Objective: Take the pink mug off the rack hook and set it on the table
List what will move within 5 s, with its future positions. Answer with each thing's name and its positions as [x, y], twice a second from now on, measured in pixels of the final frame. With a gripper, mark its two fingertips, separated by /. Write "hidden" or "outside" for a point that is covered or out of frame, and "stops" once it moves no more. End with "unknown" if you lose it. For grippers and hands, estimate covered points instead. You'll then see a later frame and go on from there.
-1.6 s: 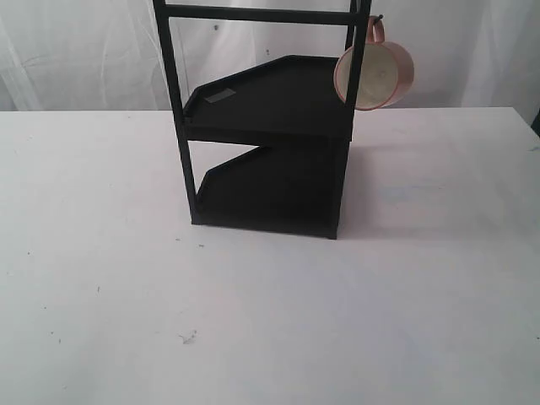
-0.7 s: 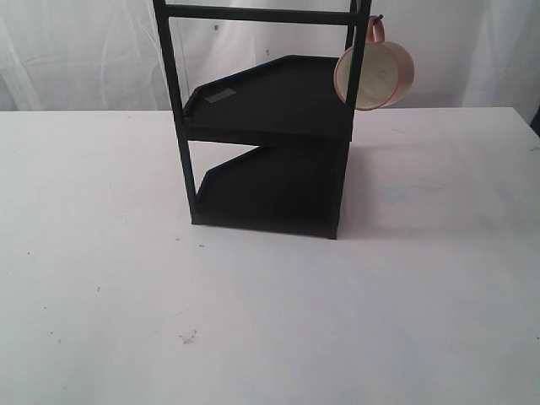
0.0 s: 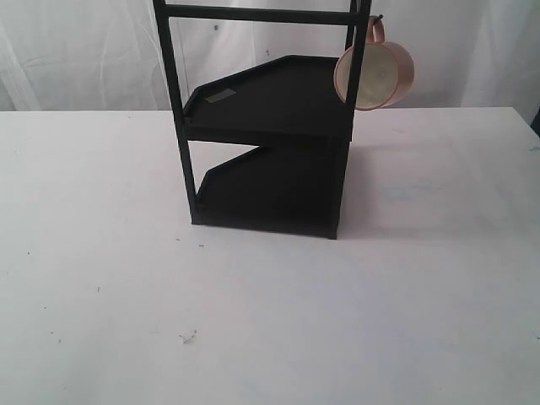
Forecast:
robot's right gripper: outside outside outside outside [451, 99]/[515, 81] [421, 104]/[487, 90] [396, 92]/[458, 81] [371, 81]/[427, 64] [393, 79]/[447, 66] [387, 61]/[441, 54] [362, 80]/[413, 72]

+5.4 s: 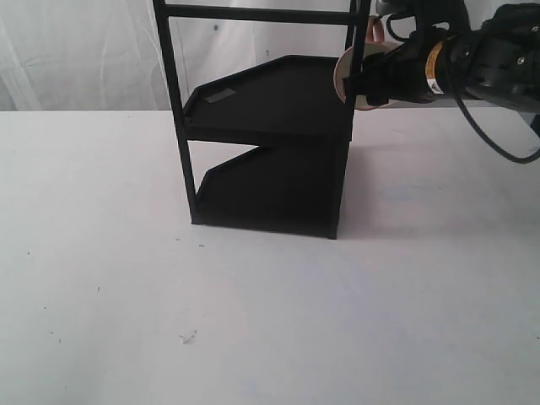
pink mug: [375, 74] [375, 74] [375, 74] [375, 74] [376, 73] [376, 73] [378, 72] [383, 69] [385, 66] [406, 56] [430, 45]
robot's right gripper: [366, 80]/[417, 70] [369, 81]/[418, 61] [388, 83]/[437, 56] [378, 78]/[424, 53] [389, 70]/[436, 47] [381, 63]/[426, 42] [382, 65]/[427, 42] [392, 58]/[415, 46] [399, 55]/[408, 50] [413, 40]/[423, 34] [444, 25]/[454, 19]

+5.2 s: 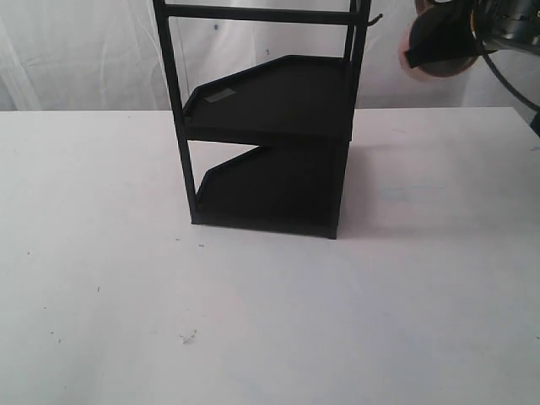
pink mug: [438, 41] [453, 80] [454, 139] [441, 177] [426, 210] [386, 258] [357, 296] [328, 313] [309, 319] [305, 324] [300, 328]
robot's right gripper: [460, 27]/[470, 22] [479, 65]/[490, 59] [468, 143]/[476, 136] [454, 168]/[462, 161] [424, 203]/[429, 196] [379, 245]/[382, 236] [360, 281]/[363, 272] [329, 301]/[332, 292] [303, 299]/[306, 289] [302, 311]/[305, 302] [302, 313]/[305, 304]

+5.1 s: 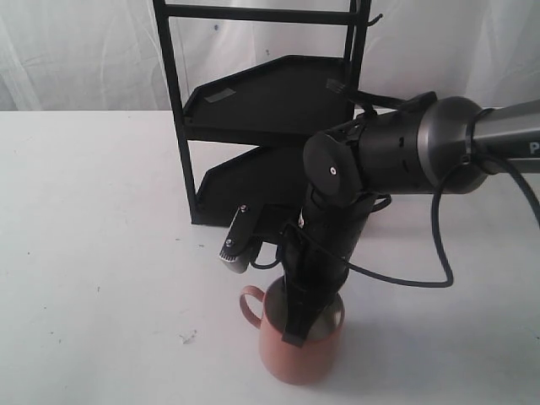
robot's right gripper: [301, 314]/[304, 305] [300, 315]/[303, 306] [299, 319]/[304, 304] [301, 290]/[307, 275] [325, 222]/[326, 220] [489, 286]/[490, 286] [533, 356]/[533, 356] outside outside outside outside

